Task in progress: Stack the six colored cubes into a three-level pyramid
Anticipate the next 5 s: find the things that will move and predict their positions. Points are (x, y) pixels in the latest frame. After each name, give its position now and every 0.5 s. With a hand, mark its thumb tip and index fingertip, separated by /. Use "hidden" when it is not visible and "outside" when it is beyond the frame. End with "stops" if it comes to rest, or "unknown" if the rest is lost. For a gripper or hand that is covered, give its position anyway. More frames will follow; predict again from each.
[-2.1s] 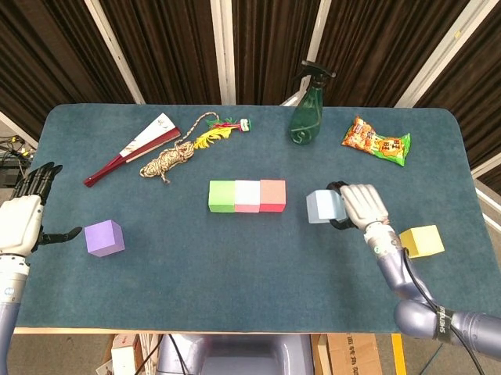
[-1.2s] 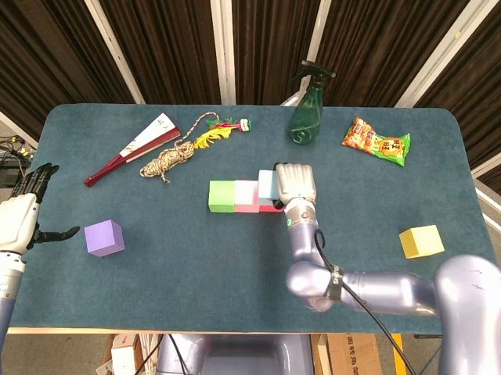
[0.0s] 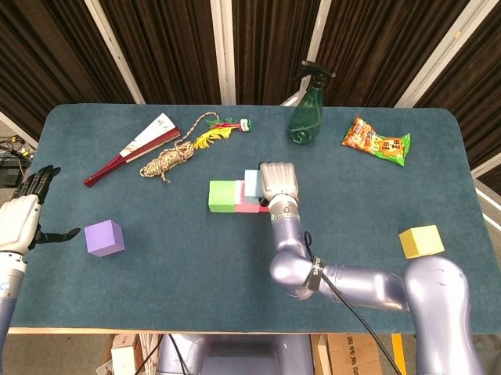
left hand: (79, 229)/(59, 168) (79, 229)/(59, 168) (79, 229)/(59, 168) (79, 229)/(60, 168) (79, 230)/(60, 169) (79, 229)/(59, 168) (77, 229)/(56, 167) (81, 231)/(63, 170) (90, 235)/(74, 176) (96, 247)/(85, 189) (84, 260)/(73, 208)
right hand: (261, 202)/(260, 165) (264, 202)/(263, 165) (265, 202)/(264, 165) (266, 203)/(266, 166) (266, 204)/(265, 165) (265, 210)/(261, 164) (278, 208)/(274, 158) (326, 213)/(329, 162) (391, 225)/(404, 174) (388, 224)/(402, 173) (386, 223)/(402, 173)

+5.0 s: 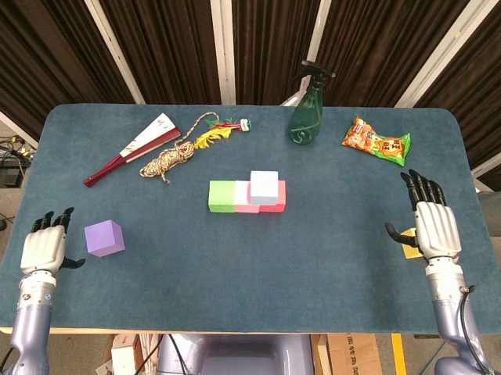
purple cube: (104, 237) (104, 237) (105, 237) (124, 214) (178, 181) (207, 175) (221, 184) (227, 186) (234, 187) stops
left hand: (84, 260)/(73, 208) (95, 255)/(88, 205) (103, 251)/(98, 208) (122, 229)/(119, 182) (173, 195)/(178, 148) (201, 189)/(211, 143) (216, 196)/(226, 152) (223, 198)/(233, 154) (230, 198)/(240, 155) (232, 198)/(242, 155) (230, 205)/(242, 158)

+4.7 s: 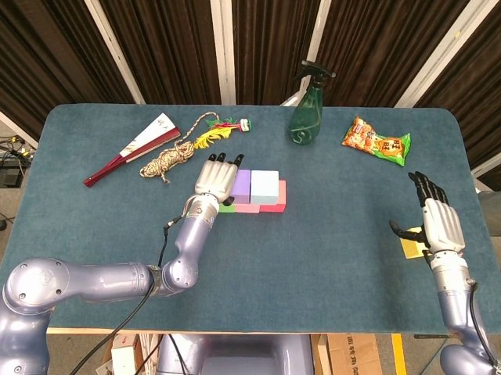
left hand: (233, 198)/(243, 155) (229, 209)/(242, 159) (221, 204)/(232, 153) (193, 203)/(200, 149) (146, 222)/(144, 164) (116, 234)/(108, 174) (109, 235)/(99, 174) stops
right hand: (390, 221)/(409, 173) (390, 222)/(408, 174) (389, 223)/(407, 174) (390, 223)/(407, 175) (394, 228)/(410, 180) (407, 238)/(424, 194) (405, 256)/(419, 214) (418, 257)/(430, 214) (424, 261)/(434, 215) (413, 252)/(422, 209) (409, 250)/(418, 208)

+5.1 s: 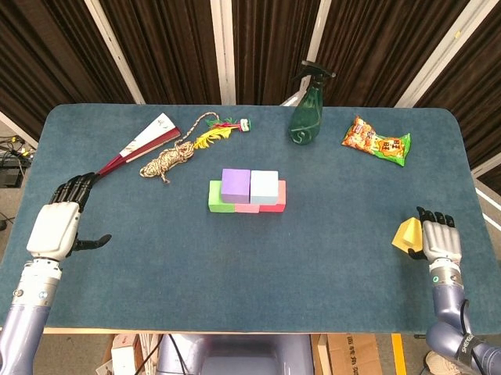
yellow cube: (412, 237) (412, 237) (392, 216) (339, 178) (291, 164) (271, 171) (262, 176) (258, 177) (254, 177) (253, 177) (252, 173)
right hand: (409, 250)/(417, 208) (410, 250)/(423, 210) (391, 230)/(402, 193) (341, 196)/(343, 150) (294, 183)/(286, 136) (273, 187)/(262, 144) (265, 191)/(253, 149) (260, 192)/(248, 150) (257, 191)/(245, 151) (256, 191)/(243, 150) (256, 188)/(241, 146)

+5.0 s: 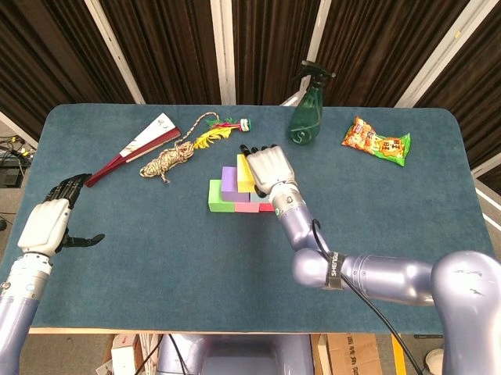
left hand: (104, 235)/(91, 174) (103, 234)/(90, 173) (102, 234)/(87, 172) (103, 234)/(90, 174) (111, 234)/(99, 174) (137, 227)/(132, 172) (163, 232)/(164, 186) (181, 236)/(186, 197) (192, 234)/(197, 197) (203, 234)/(207, 198) (205, 236)/(209, 198)
right hand: (256, 188)/(241, 146) (258, 195)/(242, 148) (275, 195)/(261, 146) (318, 210)/(310, 160) (362, 226)/(362, 176) (376, 227)/(380, 177) (380, 225)/(387, 174) (384, 223)/(391, 172) stops

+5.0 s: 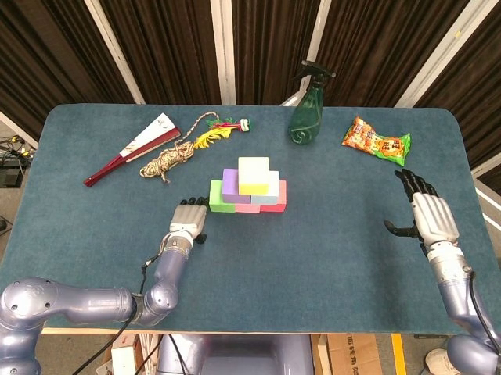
left hand: (205, 236)/(209, 198) (207, 237)/(211, 200) (205, 237)/(212, 201) (196, 233)/(201, 196) (199, 225)/(204, 187) (210, 225)/(215, 187) (217, 227)/(222, 188) stops

